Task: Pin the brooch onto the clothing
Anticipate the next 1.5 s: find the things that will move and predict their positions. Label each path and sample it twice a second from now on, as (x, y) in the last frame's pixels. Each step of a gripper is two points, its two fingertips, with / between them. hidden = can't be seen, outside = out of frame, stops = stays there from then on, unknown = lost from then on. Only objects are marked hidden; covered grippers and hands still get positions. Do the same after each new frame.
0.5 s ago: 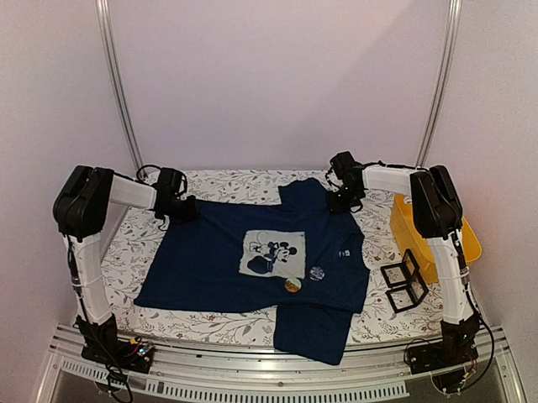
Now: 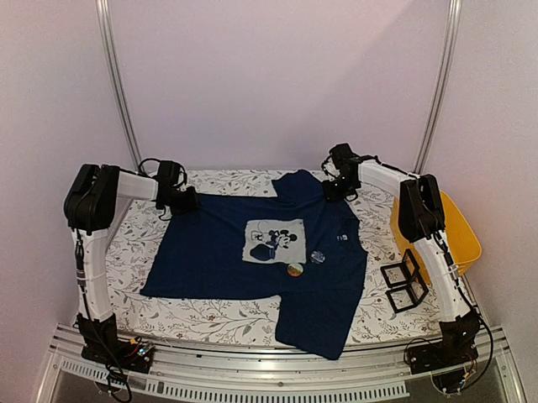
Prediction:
robot's left gripper: (194, 207)/(198, 205) (180, 201)/(186, 198) (145, 192)/(165, 185) (107, 224)/(130, 212)
robot's right gripper: (331, 197)/(331, 197) (329, 189)/(330, 189) (349, 172)/(374, 169) (420, 199)/(447, 208)

